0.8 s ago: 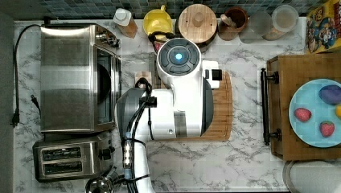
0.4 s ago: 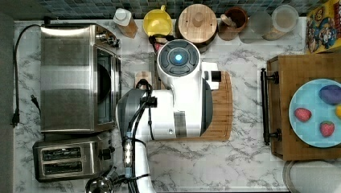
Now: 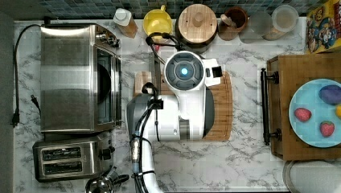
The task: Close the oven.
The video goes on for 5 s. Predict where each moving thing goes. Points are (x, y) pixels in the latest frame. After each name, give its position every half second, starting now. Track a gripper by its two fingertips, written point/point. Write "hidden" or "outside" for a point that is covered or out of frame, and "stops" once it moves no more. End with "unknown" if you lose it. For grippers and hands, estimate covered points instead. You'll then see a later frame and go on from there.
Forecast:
glass oven door: (139, 91) (139, 91) (139, 91) (139, 91) (139, 91) (139, 91) (139, 91) (139, 91) (138, 90) (137, 89) (131, 88)
gripper: (187, 82)/(183, 79) (183, 93)/(179, 91) (191, 90)/(187, 89) (179, 89)/(176, 89) (168, 91)/(165, 91) (168, 94)/(164, 94) (162, 92)/(159, 92) (162, 94)/(159, 93) (161, 94)/(158, 93) (157, 94)/(153, 93) (146, 92)/(142, 92)

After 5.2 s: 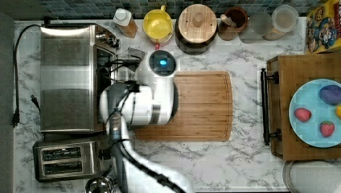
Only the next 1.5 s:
glass oven door: (128, 88) (113, 88) (109, 88) (106, 88)
gripper: (139, 91)/(135, 91) (120, 90)/(115, 90) (107, 92)/(103, 93) (98, 95)/(94, 95)

